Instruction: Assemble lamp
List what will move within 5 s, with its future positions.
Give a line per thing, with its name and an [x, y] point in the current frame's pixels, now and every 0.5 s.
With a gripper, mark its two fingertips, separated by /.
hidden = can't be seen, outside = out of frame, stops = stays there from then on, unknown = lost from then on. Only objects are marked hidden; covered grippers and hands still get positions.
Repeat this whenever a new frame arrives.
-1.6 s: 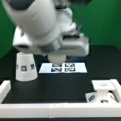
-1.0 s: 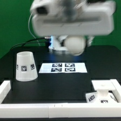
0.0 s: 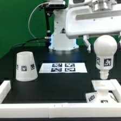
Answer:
white lamp bulb: [105, 55] [105, 59] [106, 62] [105, 68] [105, 69] [104, 69] [105, 69] [106, 69] [108, 69] [108, 70] [108, 70]
gripper: [93, 50]/[115, 49] [95, 54]/[117, 53] [95, 58]/[116, 57] [94, 64]/[115, 64] [93, 65]/[117, 64] [91, 61]/[117, 60] [90, 62]/[116, 62] [97, 63]/[120, 63] [98, 63]/[120, 65] [101, 62]/[114, 67] [101, 62]/[111, 67]

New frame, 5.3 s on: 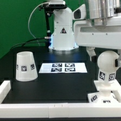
white lamp bulb: [108, 70] [108, 70] [107, 70] [106, 70] [105, 70] [106, 71] [106, 71] [105, 71] [106, 71] stops
gripper: [97, 62]/[116, 66] [94, 63]/[120, 65] [95, 64]/[118, 64] [96, 63]/[118, 66] [101, 62]/[114, 67] [109, 62]/[113, 68] [97, 63]/[117, 67] [94, 64]/[118, 66] [95, 65]/[117, 65] [97, 64]/[117, 66] [105, 64]/[111, 68]

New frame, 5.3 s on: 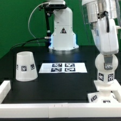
gripper: [106, 64]/[109, 68] [96, 65]/[113, 68] [94, 67]/[116, 68] [96, 67]/[119, 66] [97, 66]/[118, 67] [106, 65]/[113, 70] [105, 65]/[114, 70] [98, 65]/[120, 68] [93, 67]/[120, 67] [95, 67]/[117, 67] [96, 65]/[113, 69]

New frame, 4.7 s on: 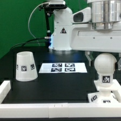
gripper: [95, 66]/[116, 68] [100, 65]/[112, 70] [106, 65]/[108, 70] [99, 64]/[115, 69] [95, 66]/[117, 68] [92, 67]/[118, 66] [94, 71]/[116, 68] [95, 70]/[115, 69] [95, 68]/[116, 70] [100, 67]/[114, 72] [99, 66]/[113, 72]

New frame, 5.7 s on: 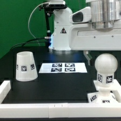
gripper: [94, 65]/[120, 66] [93, 67]/[117, 64] [95, 68]/[114, 65] [94, 66]/[116, 66] [95, 65]/[114, 69] [99, 65]/[113, 70] [88, 54]/[106, 57] [86, 53]/[104, 56] [67, 43]/[83, 43] [67, 42]/[82, 43] [51, 43]/[65, 44]

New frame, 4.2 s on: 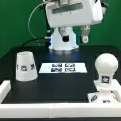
white conical lampshade: [26, 67] [26, 67] [26, 67] [26, 67] [27, 67] [28, 68] [29, 69] [40, 58] [48, 49] [51, 46] [83, 21]
gripper: [67, 41]/[83, 42] [64, 42]/[80, 43] [42, 44]/[55, 46] [39, 46]/[53, 48] [27, 50]/[41, 53] [27, 57]/[41, 61] [30, 59]/[37, 60] [34, 59]/[35, 59] [58, 35]/[59, 35] [59, 34]/[60, 34] [89, 7]/[91, 7]

